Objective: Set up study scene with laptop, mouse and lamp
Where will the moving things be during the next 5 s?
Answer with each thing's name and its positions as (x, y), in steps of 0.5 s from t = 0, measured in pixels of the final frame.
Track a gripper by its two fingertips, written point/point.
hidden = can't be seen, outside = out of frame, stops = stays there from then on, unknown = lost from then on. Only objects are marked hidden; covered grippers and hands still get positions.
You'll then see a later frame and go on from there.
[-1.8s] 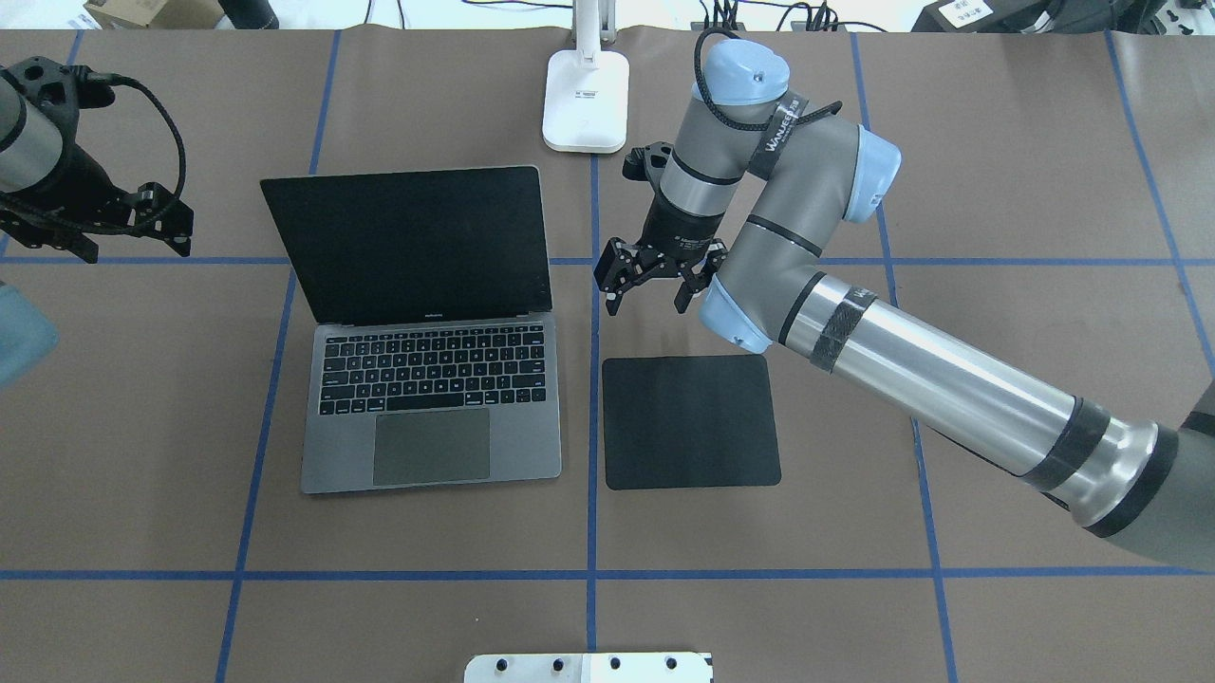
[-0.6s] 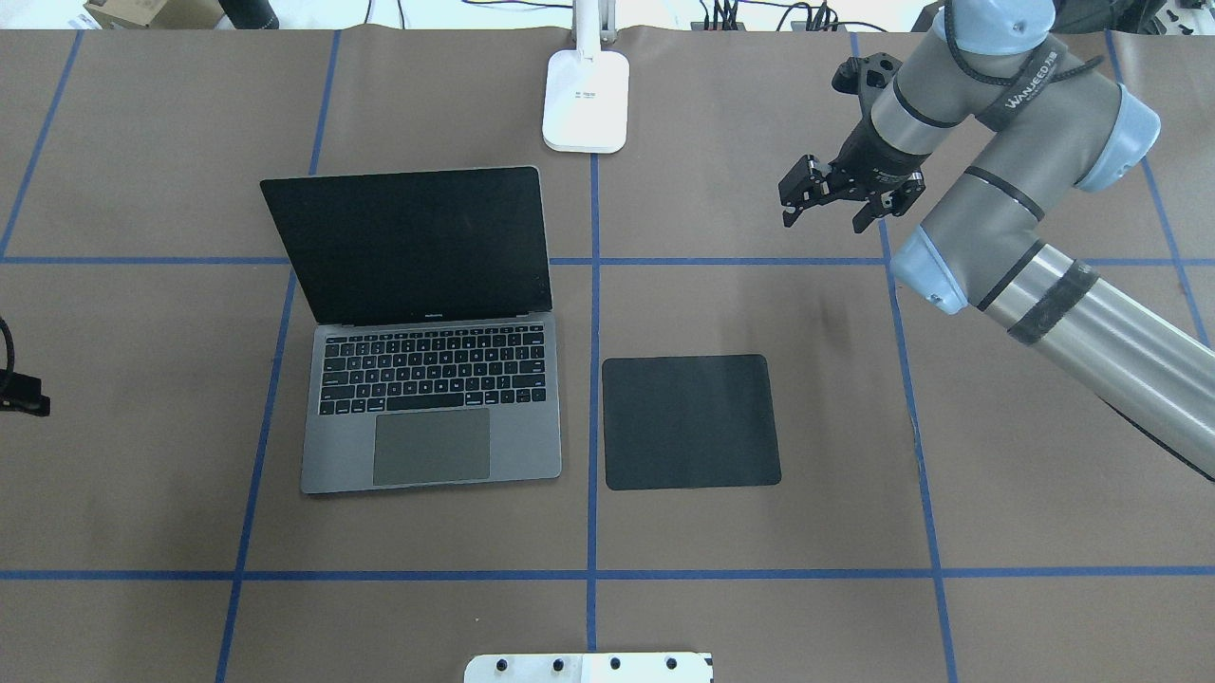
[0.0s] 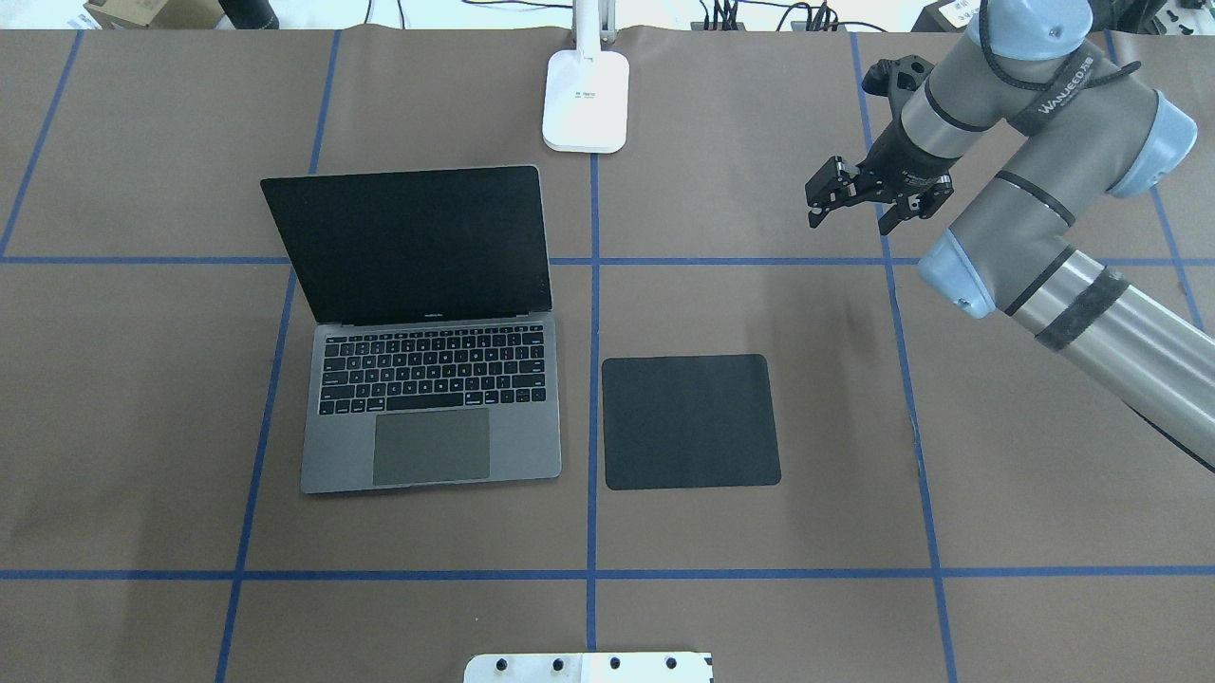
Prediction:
robot's right gripper: (814, 223)/(878, 230) (858, 228)/(923, 237) (900, 235)/(966, 244) (905, 234)/(971, 242) (907, 236)/(973, 244) (901, 243)/(968, 250) (899, 246)/(965, 252) stops

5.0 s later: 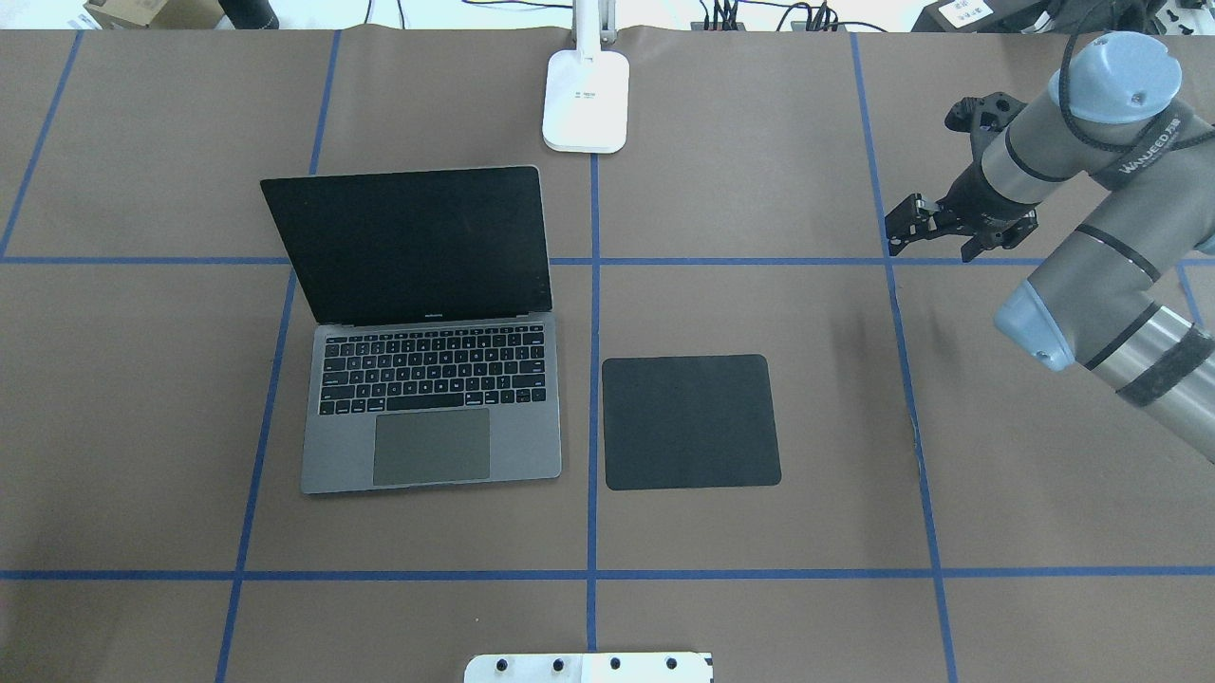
white computer mouse: hidden hidden hidden hidden hidden (183, 650) (350, 574) (514, 484) (615, 426) (679, 388) (681, 385)
robot's left gripper: outside outside outside outside outside outside (335, 586)/(386, 573) (501, 499)/(553, 484) (600, 438)/(651, 426) (662, 395)/(710, 389) (655, 392)/(702, 390)
robot's right gripper: (893, 250)/(960, 256) (892, 250)/(959, 256) (892, 251)/(958, 257) (892, 253)/(959, 258) (892, 255)/(959, 260) (898, 260)/(964, 264) (904, 265)/(970, 270) (929, 261)/(996, 265) (970, 259)/(1038, 263) (983, 258)/(1051, 262) (985, 254)/(1053, 259)

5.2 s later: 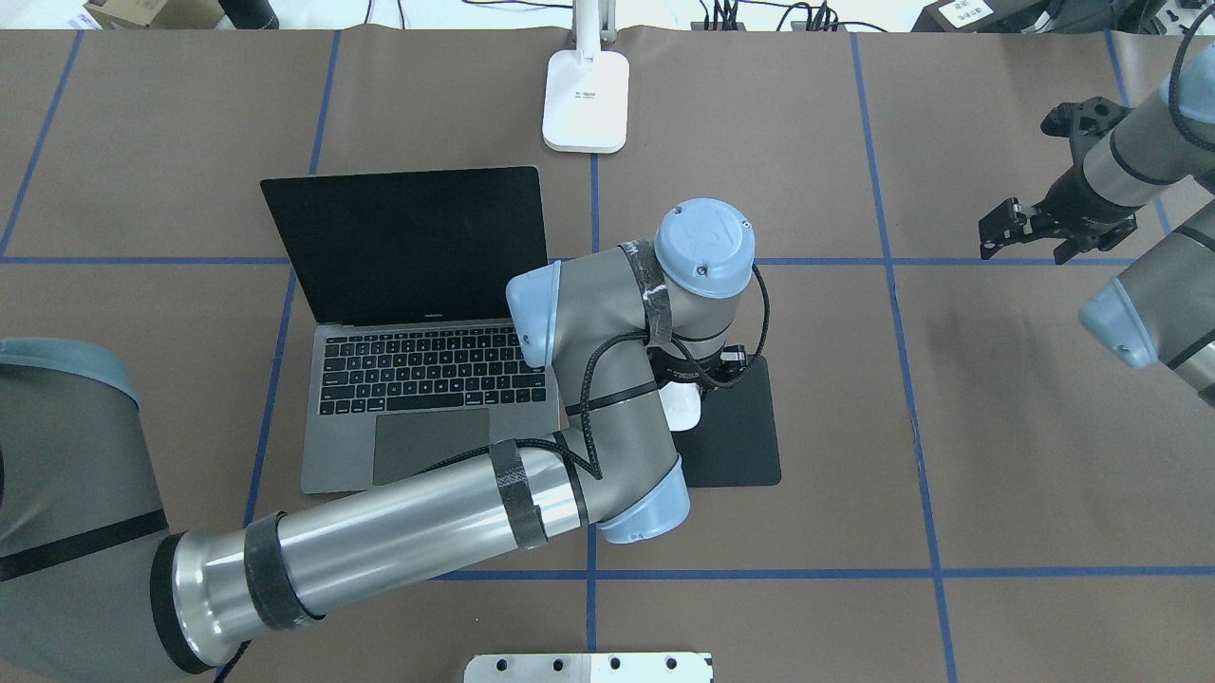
robot's left gripper: (651, 394)/(697, 393) (652, 403)/(698, 402) (654, 415)/(703, 415) (643, 418)/(714, 419) (619, 398)/(695, 398) (462, 390)/(544, 396) (233, 325)/(314, 343) (14, 264)/(91, 289) outside outside outside
robot's right gripper: (985, 254)/(1053, 258) (984, 252)/(1053, 257) (984, 252)/(1053, 256) (983, 252)/(1052, 256) (990, 242)/(1059, 247) (1015, 230)/(1085, 237) (1084, 229)/(1156, 237) (1154, 245)/outside outside outside outside

